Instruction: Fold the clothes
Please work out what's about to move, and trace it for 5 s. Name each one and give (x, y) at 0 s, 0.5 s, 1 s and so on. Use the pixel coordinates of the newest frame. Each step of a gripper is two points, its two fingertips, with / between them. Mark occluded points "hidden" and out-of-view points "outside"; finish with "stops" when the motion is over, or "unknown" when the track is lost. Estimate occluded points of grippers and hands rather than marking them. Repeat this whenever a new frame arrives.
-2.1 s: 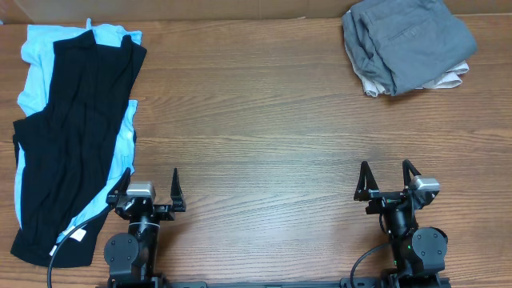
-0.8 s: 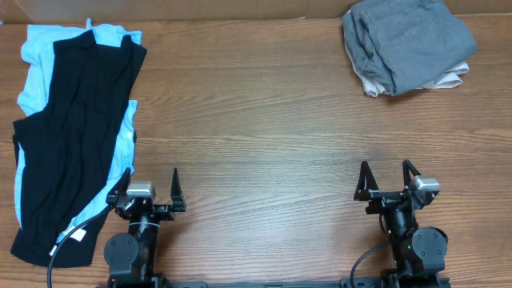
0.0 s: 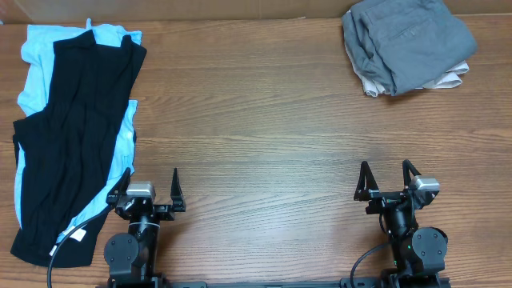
robot's left gripper: (130, 169)/(174, 169) (130, 169)/(174, 169) (129, 169)/(173, 169) (129, 169)/(173, 169) (135, 169)/(177, 169) (140, 165)/(181, 168) (135, 154)/(179, 157) (135, 118)/(179, 120) (146, 112)/(184, 112) (80, 131)/(118, 118) (42, 128)/(79, 119)
robot's right gripper: (365, 163)/(404, 162) (365, 163)/(404, 162) (365, 163)/(404, 162) (365, 163)/(404, 162) (365, 162)/(404, 161) (364, 161)/(404, 156) (368, 151)/(411, 145) (350, 123)/(391, 119) (330, 123)/(364, 122) (327, 121)/(361, 119) (330, 121)/(358, 120)

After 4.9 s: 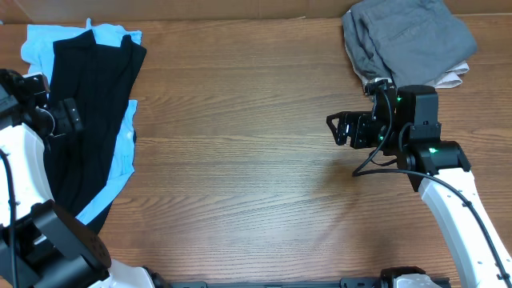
black t-shirt: (74, 134) (74, 134) (74, 134) (75, 130) (107, 118) (161, 100) (214, 83) (255, 81) (288, 88) (306, 70) (252, 107)
robot's left gripper: (39, 125)/(77, 115) (60, 141)/(88, 134) (78, 143)/(84, 141) (75, 137)/(76, 137) (106, 115)/(106, 115) (191, 58)/(191, 58) (263, 4)/(263, 4) outside outside outside (72, 11)/(72, 11)
robot's right gripper: (329, 120)/(359, 119) (332, 122)/(356, 121) (333, 122)/(356, 121) (333, 122)/(355, 121) (333, 122)/(355, 121) (346, 122)/(367, 127) (353, 132)/(375, 137) (327, 125)/(352, 120) (322, 128)/(322, 128) (375, 101)/(376, 101) (403, 121)/(403, 121)

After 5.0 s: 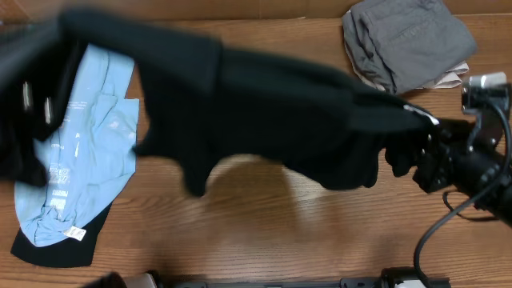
black t-shirt: (252, 107) (253, 109) (254, 113) (258, 118) (257, 124) (257, 126) (257, 126) (257, 126) (257, 126) (257, 126) (271, 129)
robot's left gripper: (72, 11)/(72, 11) (77, 17)/(78, 17) (119, 12)/(120, 12) (163, 27)/(163, 27) (158, 17)/(196, 19) outside/(169, 6) (122, 23)/(173, 30) (127, 32)/(174, 36) (145, 41)/(187, 45) (147, 38)/(189, 43) (147, 37)/(189, 42)
robot's right gripper: (403, 121)/(403, 121) (382, 108)/(382, 108) (325, 74)/(325, 74) (320, 42)/(327, 42) (323, 37)/(357, 41) (328, 56)/(368, 64) (291, 101)/(336, 105) (286, 154)/(325, 157) (291, 180)/(322, 185) (309, 183)/(311, 183) (343, 173)/(343, 173)

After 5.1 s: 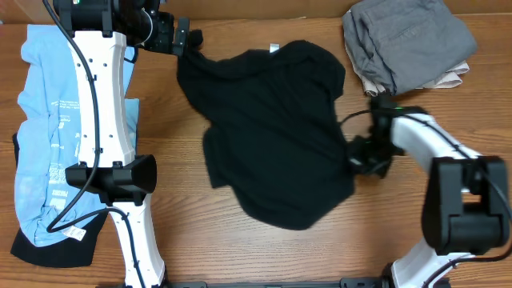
black t-shirt: (274, 130) (318, 142) (318, 142) (318, 142) (290, 142) (261, 142) (257, 142) (255, 142) (263, 137) (271, 133) (274, 131)
robot's left gripper: (148, 37)/(189, 42) (168, 43)/(207, 50) (203, 72)/(230, 87) (214, 93)/(214, 93) (177, 50)/(178, 50) (174, 127)/(174, 127) (152, 98)/(158, 97) (138, 79)/(171, 75) (139, 74)/(173, 70) (131, 73)/(172, 70) (130, 105)/(168, 102)
robot's right gripper: (355, 171)/(355, 171) (414, 155)/(422, 165) (404, 115)/(429, 133) (390, 118)/(409, 129) (362, 125)/(380, 132) (343, 145)/(362, 151) (322, 183)/(340, 190) (325, 183)/(340, 192) (360, 131)/(371, 140) (376, 83)/(400, 97) (352, 124)/(385, 135)

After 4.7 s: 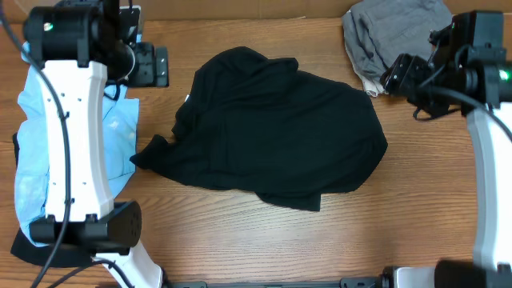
robot's left gripper: (122, 80)/(166, 77) (136, 130)/(173, 127) (144, 145)/(178, 141) (148, 151)/(181, 146) (148, 152)/(182, 147) (148, 150)/(182, 145) (149, 150)/(184, 145) (169, 170)/(202, 168) (178, 182)/(202, 182) (201, 173)/(201, 173) (157, 85)/(158, 85)
robot's right gripper: (381, 82)/(408, 97) (327, 142)/(361, 150) (301, 186)/(326, 191) (302, 200)/(324, 204) (305, 205)/(315, 207) (320, 214)/(320, 214) (365, 189)/(365, 189) (389, 182)/(390, 182) (389, 180)/(390, 180) (390, 178)/(390, 178) (405, 159)/(405, 159)

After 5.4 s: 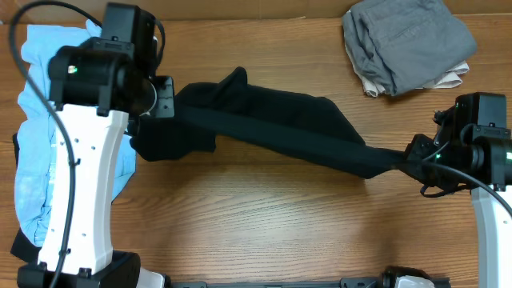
black t-shirt: (260, 125) (266, 128) (271, 132) stops
robot's left gripper: (154, 108)/(154, 108) (172, 118)/(173, 118) (167, 100)/(196, 98) (176, 110)/(215, 119) (200, 125)/(230, 135) (209, 142)/(235, 155) (206, 144)/(221, 151) (207, 142)/(221, 148) (220, 148)/(221, 148) (204, 113)/(204, 113) (202, 88)/(202, 88)
robot's right gripper: (405, 165)/(405, 165) (388, 166)/(388, 166) (380, 140)/(380, 140) stops

